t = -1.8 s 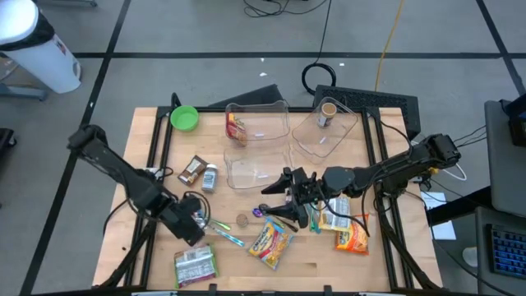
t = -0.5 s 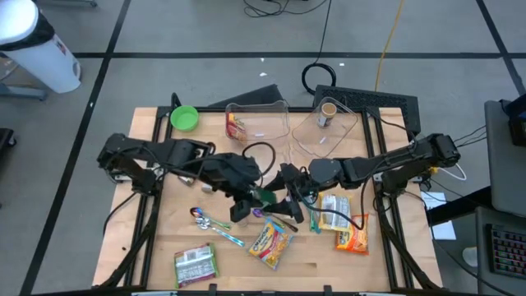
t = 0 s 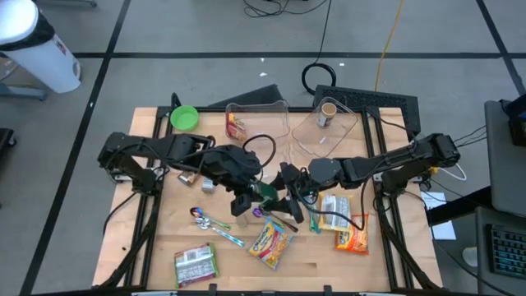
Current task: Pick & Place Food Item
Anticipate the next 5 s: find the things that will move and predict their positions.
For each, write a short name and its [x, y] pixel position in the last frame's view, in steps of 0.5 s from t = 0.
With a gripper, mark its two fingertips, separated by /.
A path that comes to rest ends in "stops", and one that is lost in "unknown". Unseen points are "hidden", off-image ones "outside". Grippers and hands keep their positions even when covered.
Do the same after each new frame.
green-lidded spice jar: [265, 192] [266, 192] [267, 172] [271, 160] [277, 153] [283, 145] [288, 138] [280, 141] [270, 144] [269, 141] [271, 137]
robot's left gripper: [262, 187]/[264, 199] [264, 184]/[266, 198] [263, 163]/[265, 178] [257, 139]/[259, 154] [263, 133]/[264, 149] [265, 126]/[267, 142] [266, 121]/[267, 138] [267, 123]/[268, 140] [276, 126]/[277, 142] [246, 101]/[250, 117] [250, 125]/[254, 139]
robot's right gripper: [264, 207]/[261, 193] [263, 205]/[262, 195] [266, 191]/[264, 180] [274, 174]/[272, 162] [275, 163]/[274, 151] [281, 153]/[280, 141] [293, 147]/[291, 134] [281, 155]/[281, 143] [272, 159]/[272, 148] [273, 153]/[273, 143] [277, 146]/[276, 135]

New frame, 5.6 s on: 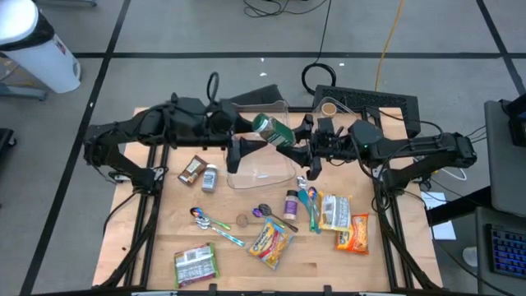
green-lidded spice jar: [274, 132] [275, 134] [276, 136] [278, 138] [279, 132] [281, 126] [285, 121] [288, 119] [284, 121] [270, 132] [268, 146]
robot's left gripper: [266, 128]/[269, 142] [271, 127]/[273, 142] [289, 131]/[291, 145] [291, 130]/[292, 143] [290, 127]/[291, 141] [292, 123]/[293, 137] [298, 125]/[300, 138] [299, 126]/[300, 139] [295, 125]/[296, 138] [276, 128]/[276, 141] [274, 145]/[275, 157]
robot's right gripper: [277, 147]/[277, 136] [277, 151]/[276, 140] [275, 156]/[274, 145] [276, 154]/[275, 142] [278, 148]/[277, 136] [282, 142]/[280, 130] [285, 137]/[283, 125] [285, 138]/[283, 125] [283, 143]/[281, 126] [297, 138]/[294, 119] [281, 148]/[280, 130]

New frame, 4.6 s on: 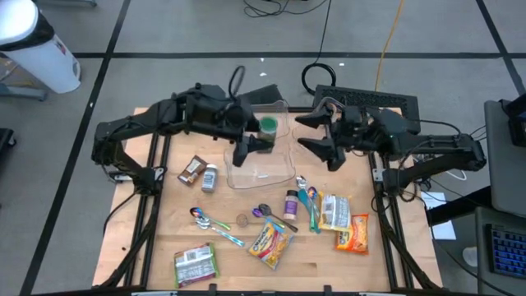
green-lidded spice jar: [266, 135] [268, 149] [267, 152] [266, 154] [271, 148] [284, 130] [296, 113] [309, 107] [323, 118] [333, 124] [334, 123]
robot's left gripper: [272, 134]/[273, 146] [274, 148]/[274, 159] [271, 152]/[272, 163] [272, 153]/[272, 164] [272, 153]/[273, 164] [269, 143]/[271, 163] [223, 121]/[222, 140] [189, 106]/[189, 126] [209, 116]/[211, 136] [238, 116]/[241, 136] [253, 118]/[257, 138]
robot's right gripper: [296, 139]/[294, 120] [277, 148]/[276, 130] [270, 151]/[268, 134] [269, 153]/[267, 140] [269, 153]/[267, 142] [269, 151]/[267, 141] [285, 121]/[285, 111] [318, 104]/[325, 97] [319, 115]/[327, 109] [334, 118]/[343, 115] [339, 116]/[348, 113]

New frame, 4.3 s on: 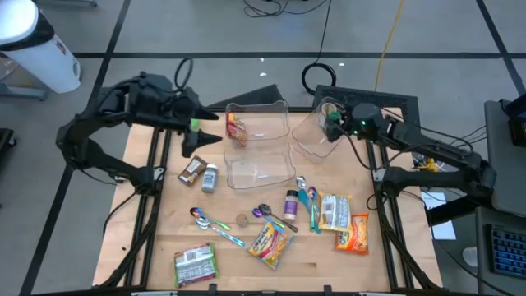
robot's left gripper: [222, 118]/[225, 139] [250, 118]/[254, 138] [253, 115]/[258, 134] [253, 114]/[258, 133] [252, 114]/[257, 133] [252, 115]/[257, 133] [252, 115]/[257, 133] [252, 115]/[258, 133] [252, 115]/[257, 134] [223, 108]/[227, 127] [195, 115]/[199, 134]
robot's right gripper: [329, 119]/[337, 115] [338, 116]/[347, 113] [338, 117]/[346, 114] [333, 114]/[341, 111] [332, 117]/[340, 114] [335, 118]/[343, 116] [335, 118]/[344, 116] [334, 117]/[346, 114] [338, 107]/[350, 103] [321, 110]/[329, 102] [286, 129]/[291, 116]

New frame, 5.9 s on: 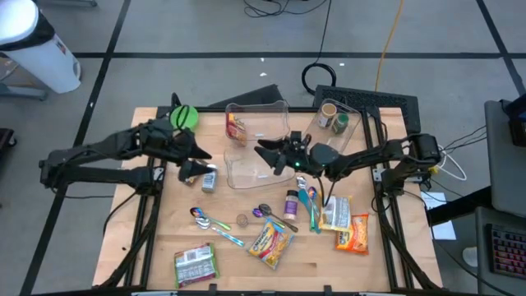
robot's left gripper: [214, 159]/[215, 171] [232, 148]/[235, 158] [232, 160]/[235, 165] [192, 153]/[204, 159] [186, 151]/[199, 158] [189, 154]/[201, 160] [191, 156]/[203, 163] [192, 159]/[203, 166] [194, 162]/[201, 166] [196, 163]/[199, 165] [194, 161]/[195, 161]
robot's right gripper: [255, 147]/[257, 141] [254, 149]/[256, 143] [266, 166]/[266, 154] [275, 166]/[275, 153] stops

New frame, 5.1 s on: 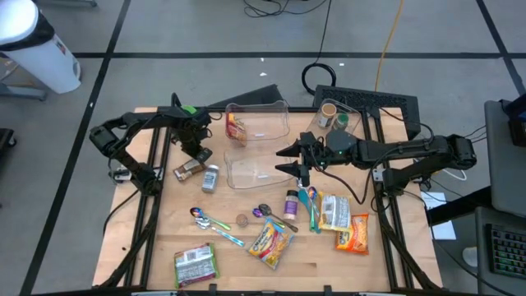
brown snack packet: [189, 169] [194, 158] [199, 148] [205, 138] [231, 135] [248, 141] [253, 146] stops
robot's left gripper: [194, 161]/[195, 161] [196, 161]/[196, 161] [198, 147]/[198, 147] [203, 127]/[203, 127] [228, 121]/[228, 121] [245, 132]/[245, 132] [247, 138]/[247, 138] stops
robot's right gripper: [275, 166]/[276, 154] [275, 166]/[276, 154] [274, 150]/[275, 139] [276, 136]/[277, 126] [264, 140]/[267, 127] [254, 147]/[256, 135] [253, 144]/[257, 132] [255, 146]/[259, 136] [256, 143]/[258, 138] stops

